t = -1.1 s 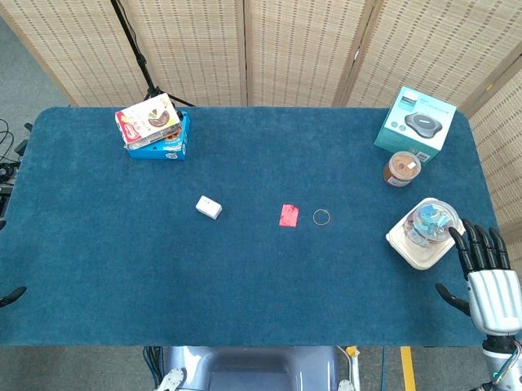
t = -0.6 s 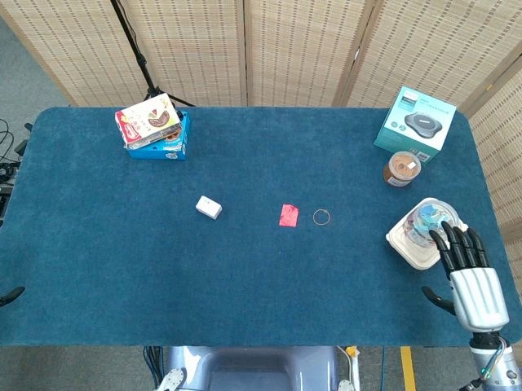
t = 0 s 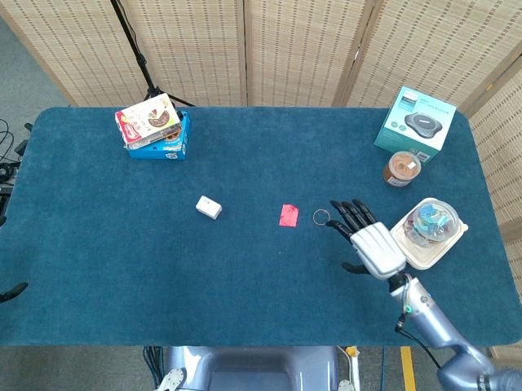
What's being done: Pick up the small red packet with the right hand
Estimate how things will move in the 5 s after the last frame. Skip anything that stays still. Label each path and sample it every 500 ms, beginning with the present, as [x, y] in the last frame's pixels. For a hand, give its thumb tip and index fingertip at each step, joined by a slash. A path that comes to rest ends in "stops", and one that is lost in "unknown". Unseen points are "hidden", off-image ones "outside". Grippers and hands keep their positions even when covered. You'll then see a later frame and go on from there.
right robot hand: [343, 265]/[326, 223] [307, 248]/[289, 212] [285, 240]/[269, 206] [286, 234]/[271, 202] [287, 230]/[273, 198] [288, 226]/[275, 197] [290, 222]/[278, 194] [289, 218]/[280, 198] [289, 215]/[282, 203] [289, 214]/[284, 205] [293, 209]/[289, 201]

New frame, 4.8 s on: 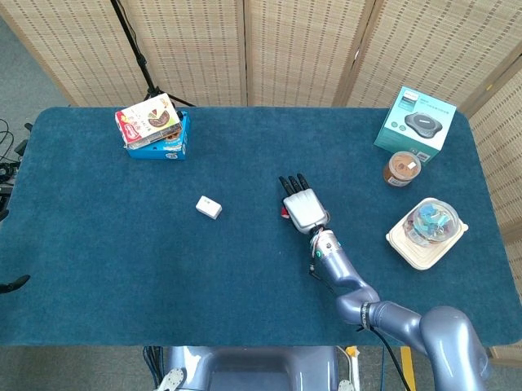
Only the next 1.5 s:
small red packet: [290, 211] [294, 203] [310, 177] [345, 204]
right robot hand: [290, 213]/[285, 205] [299, 203]/[296, 195] [316, 178]/[314, 169] [352, 198]/[348, 143]

